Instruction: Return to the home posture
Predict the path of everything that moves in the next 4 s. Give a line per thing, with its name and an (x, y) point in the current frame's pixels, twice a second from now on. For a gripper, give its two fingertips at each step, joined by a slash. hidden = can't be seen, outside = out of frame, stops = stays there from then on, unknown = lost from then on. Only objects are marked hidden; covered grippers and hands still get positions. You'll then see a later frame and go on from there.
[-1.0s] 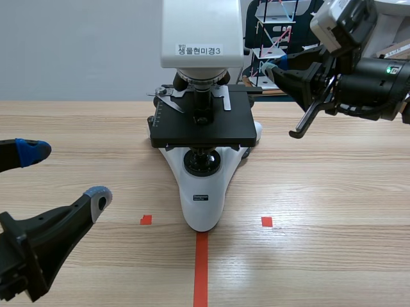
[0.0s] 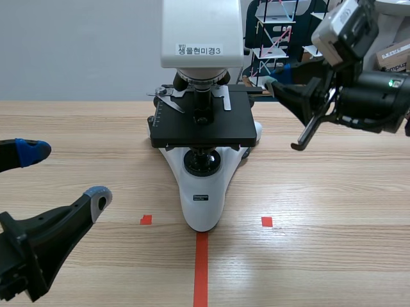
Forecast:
robot's right gripper: (274, 71)/(276, 68) (291, 163)/(329, 116) (340, 240)/(390, 182) (348, 221)/(401, 162) (351, 219)/(404, 160) stops

